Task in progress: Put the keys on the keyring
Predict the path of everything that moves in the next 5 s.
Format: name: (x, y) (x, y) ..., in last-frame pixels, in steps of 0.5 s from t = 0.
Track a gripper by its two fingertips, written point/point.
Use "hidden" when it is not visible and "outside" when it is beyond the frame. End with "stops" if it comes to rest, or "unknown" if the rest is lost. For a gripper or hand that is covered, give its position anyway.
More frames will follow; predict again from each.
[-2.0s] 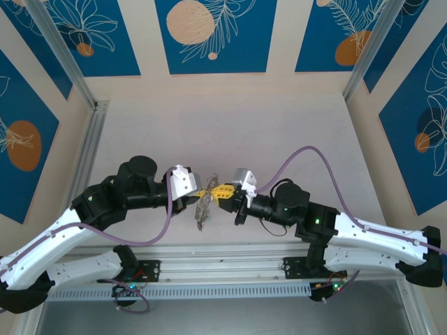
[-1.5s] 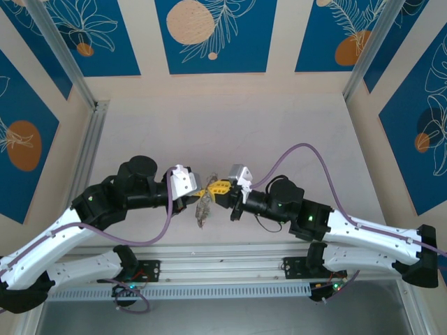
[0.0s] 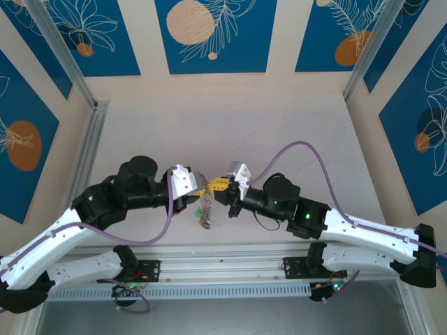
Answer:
large metal keyring with keys: (205, 200) (205, 204) (205, 207) (205, 205) (204, 207) (207, 207) (205, 207) (205, 206) (205, 207) (205, 210) (205, 212)
robot's left gripper: (203, 191)/(203, 191) (203, 192)/(203, 192) (202, 193)/(202, 193) (202, 193)/(202, 193) (203, 194)/(203, 194) (204, 195)/(204, 195) (204, 195)/(204, 195) (204, 195)/(204, 195) (204, 195)/(204, 196) (205, 197)/(205, 198) (206, 199)/(206, 200)
robot's right gripper: (210, 184)/(210, 184) (210, 180)/(210, 180) (211, 183)/(211, 183) (217, 190)/(217, 190) (215, 192)/(215, 192) (211, 192)/(211, 192) (210, 192)/(210, 192) (210, 191)/(210, 191) (211, 188)/(211, 188) stops

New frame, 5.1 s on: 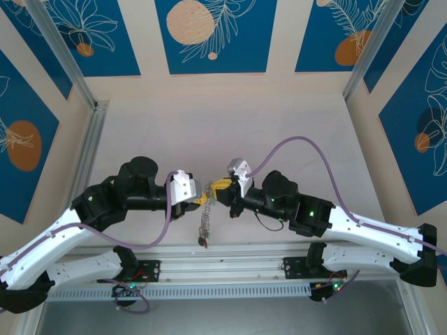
large metal keyring with keys: (205, 213) (205, 208) (209, 207) (210, 216) (214, 220) (212, 218) (211, 211) (210, 217) (207, 209) (213, 203) (219, 201)
robot's left gripper: (205, 199)/(206, 200) (202, 198)/(202, 200) (198, 195)/(200, 206) (200, 190)/(202, 198) (200, 195)/(201, 203) (203, 197)/(204, 204) (205, 197)/(206, 204) (208, 199)/(208, 200) (204, 193)/(204, 193) (203, 186)/(204, 186) (207, 179)/(208, 184)
robot's right gripper: (213, 186)/(213, 186) (214, 185)/(214, 185) (213, 185)/(213, 185) (211, 197)/(211, 197) (211, 200)/(211, 200) (211, 196)/(211, 196) (210, 194)/(210, 194) (209, 195)/(209, 195) (213, 190)/(213, 190) (218, 181)/(218, 180) (217, 183)/(217, 183)

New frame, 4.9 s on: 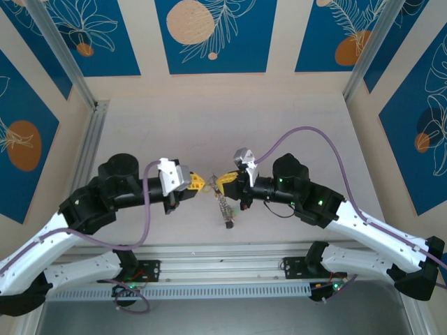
large metal keyring with keys: (221, 200) (210, 207) (214, 207) (216, 208) (214, 206) (211, 208) (210, 206) (210, 203) (210, 200) (211, 200) (212, 203)
robot's left gripper: (205, 183)/(205, 183) (206, 182)/(208, 191) (209, 187)/(211, 197) (213, 194)/(213, 195) (211, 192)/(211, 192) (209, 192)/(210, 193) (211, 193)/(211, 194) (210, 194)/(210, 194) (208, 189)/(208, 190) stops
robot's right gripper: (217, 182)/(217, 182) (216, 186)/(216, 186) (214, 188)/(214, 188) (214, 189)/(214, 189) (221, 185)/(221, 185) (222, 187)/(225, 178) (216, 197)/(217, 190) (214, 194)/(215, 194) (214, 189)/(214, 189) stops

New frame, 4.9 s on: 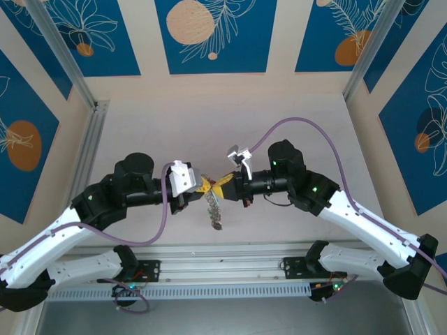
large metal keyring with keys: (212, 202) (209, 207) (211, 200) (211, 211) (217, 207) (216, 211) (210, 220) (213, 219) (215, 217) (217, 216) (219, 215)
robot's left gripper: (210, 186)/(210, 187) (211, 189)/(211, 189) (213, 189)/(213, 189) (213, 192)/(213, 192) (213, 196)/(213, 196) (213, 195)/(213, 195) (213, 198)/(213, 198) (214, 198)/(214, 198) stops
robot's right gripper: (214, 188)/(214, 188) (212, 191)/(213, 188) (214, 191)/(215, 189) (212, 194)/(212, 194) (215, 205)/(215, 202) (222, 204)/(222, 200) (219, 207)/(219, 203) (219, 211)/(218, 204) (220, 215)/(217, 197) (222, 207)/(220, 195) (221, 209)/(219, 194)

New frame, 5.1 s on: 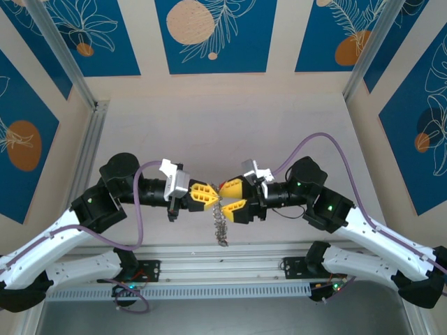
large metal keyring with keys: (219, 214) (220, 213) (219, 210) (219, 199) (220, 184) (223, 179) (229, 181) (234, 184) (240, 186) (244, 188) (244, 188)
key with light blue tag: (223, 198) (227, 199) (230, 194) hidden hidden hidden hidden hidden hidden (279, 189) hidden
robot's left gripper: (218, 198)/(218, 199) (218, 198)/(218, 198) (220, 194)/(220, 194) (220, 180)/(222, 194) (190, 166)/(207, 186) (169, 163)/(192, 177) (156, 164)/(181, 173) (168, 162)/(191, 173) (182, 163)/(204, 175) (190, 164)/(210, 178) (186, 166)/(206, 181)
robot's right gripper: (220, 209)/(219, 194) (224, 202)/(224, 199) (233, 196)/(233, 195) (231, 180)/(231, 180) (228, 161)/(228, 161) (198, 158)/(199, 158) (206, 161)/(206, 161) (244, 171)/(244, 171) (265, 181)/(266, 180) (275, 180)/(285, 181) (256, 175)/(276, 167)

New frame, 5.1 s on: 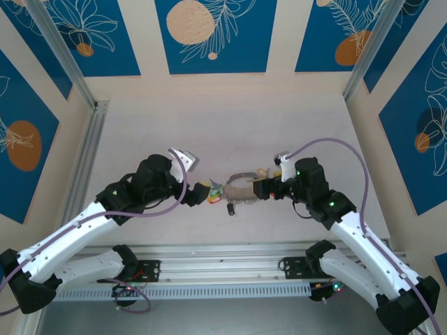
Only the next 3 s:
robot's left gripper: (186, 169)/(208, 184) (184, 189)/(204, 203) (172, 170)/(197, 178) (124, 163)/(150, 163) (127, 160)/(152, 159) stops
robot's right gripper: (254, 182)/(274, 175) (257, 201)/(276, 196) (271, 187)/(293, 189) (288, 167)/(312, 166) (285, 161)/(308, 159) (283, 162)/(304, 161) (281, 155)/(303, 153)

